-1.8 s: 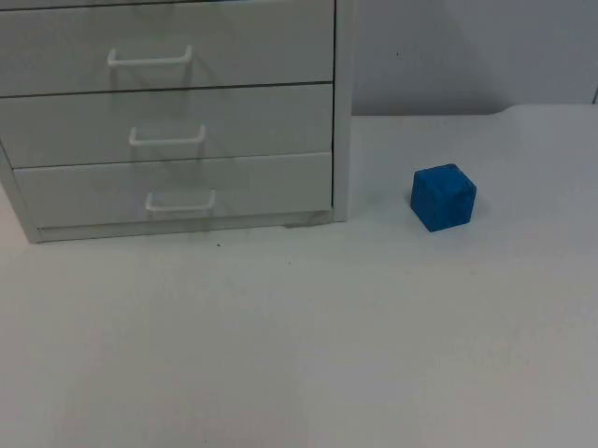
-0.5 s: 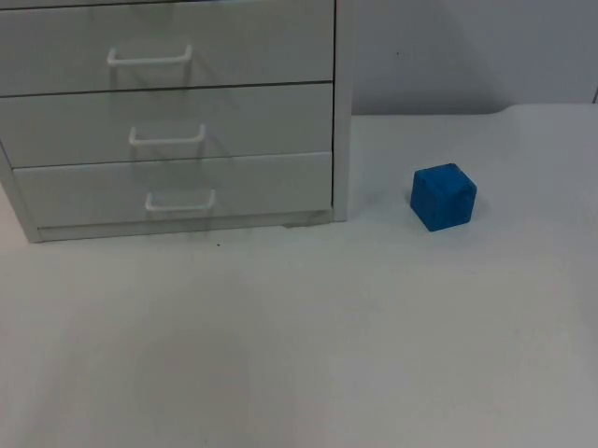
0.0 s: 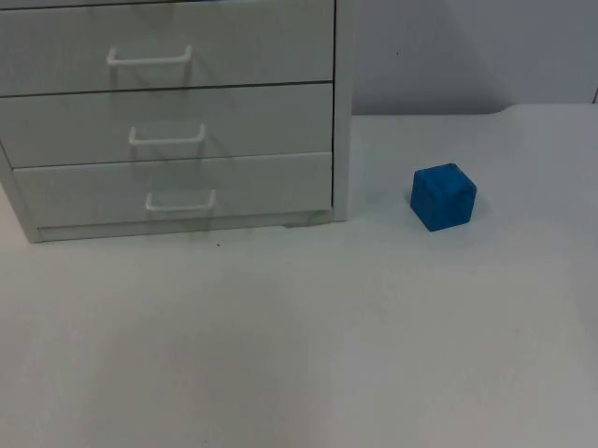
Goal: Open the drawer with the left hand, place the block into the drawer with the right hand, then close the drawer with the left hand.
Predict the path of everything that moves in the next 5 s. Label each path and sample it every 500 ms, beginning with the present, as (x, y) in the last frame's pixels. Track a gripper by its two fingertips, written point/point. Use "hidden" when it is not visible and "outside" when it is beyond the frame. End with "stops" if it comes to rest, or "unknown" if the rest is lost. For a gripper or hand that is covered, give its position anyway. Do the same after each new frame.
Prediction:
robot's left gripper: outside outside/(22, 174) (93, 225)/(128, 302) (184, 209)/(191, 283) (172, 206)/(184, 271) (189, 214)/(201, 271) (195, 231)/(201, 259) (237, 272)/(237, 272) (218, 230)/(220, 250) (178, 197)/(188, 244) (173, 218)/(176, 243)

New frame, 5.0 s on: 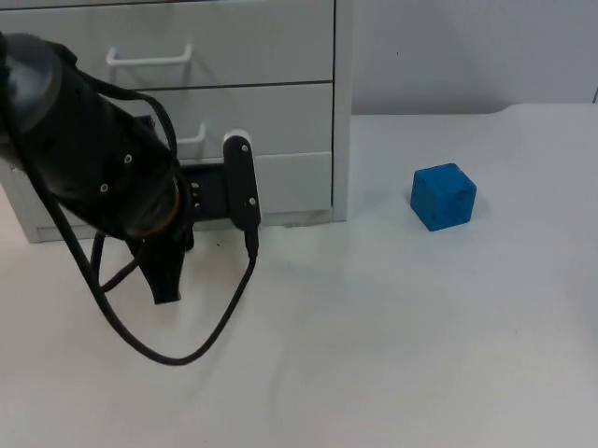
grey drawer with white handle: (176, 190) (177, 231) (178, 264) stops
robot's left gripper: (173, 218)/(176, 243) (167, 298)/(167, 302) (167, 378)/(166, 384) (172, 361)/(171, 438) (160, 351)/(174, 439) (106, 330)/(161, 384) outside outside outside outside outside
robot's right gripper: outside outside outside outside outside outside outside outside outside outside (523, 165)/outside

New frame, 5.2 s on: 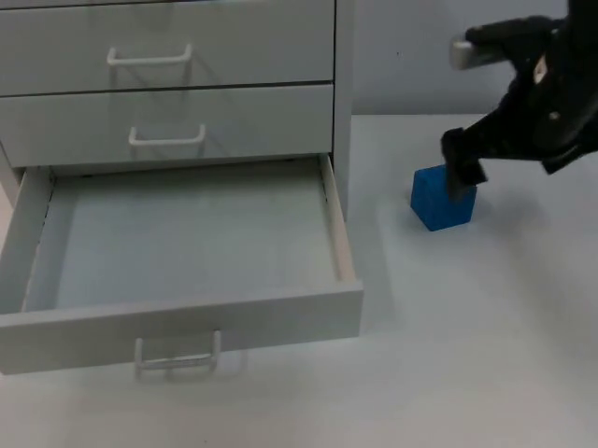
blue block: (443, 197) (443, 197) (472, 186) (533, 165) (476, 171) (316, 188) (257, 233) (249, 257) stops
robot's right gripper: (481, 181)/(556, 162) (439, 188)/(507, 174) (462, 188)/(499, 183) (535, 103)/(584, 99) (512, 152)/(562, 146) (287, 150)/(340, 136) (236, 216)/(283, 204) (212, 233)/(273, 217) (218, 132)/(289, 117) (315, 211)/(388, 185) (366, 257)/(436, 230)

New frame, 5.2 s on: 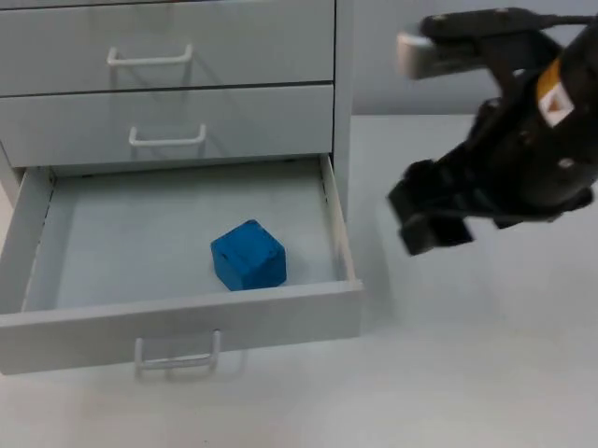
grey drawer with white handle: (178, 264) (178, 264) (178, 264) (178, 264) (178, 264) (178, 264) (178, 264) (178, 264) (178, 264) (177, 262) (176, 251)
blue block: (249, 257) (249, 257) (249, 257) (249, 257) (249, 257) (249, 257) (249, 257) (249, 257) (249, 257) (248, 253) (246, 237)
robot's left gripper: outside outside outside outside outside outside (122, 227)/(122, 227) (211, 308)/(211, 308) (201, 332)/(201, 332) (217, 336)/(217, 336) (224, 341)/(224, 341)
robot's right gripper: (437, 226)/(505, 210) outside outside outside outside outside outside outside outside stops

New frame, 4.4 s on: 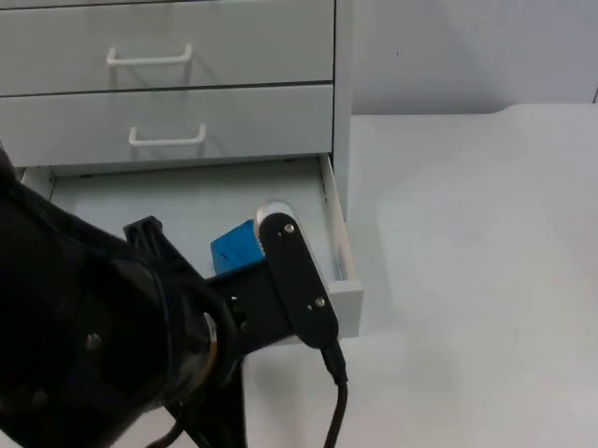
grey drawer with white handle: (178, 264) (176, 253) (175, 243) (173, 226) (172, 207) (174, 197) stops
blue block: (249, 257) (247, 240) (245, 224) (243, 202) (245, 185) hidden hidden hidden hidden hidden hidden
robot's left gripper: (215, 347)/(215, 347) (237, 342)/(237, 342) (181, 306)/(181, 306) (149, 259)/(149, 259) (159, 226)/(159, 226) (159, 207)/(159, 207) (129, 259)/(129, 259) (180, 307)/(180, 307) (81, 194)/(81, 194) outside outside

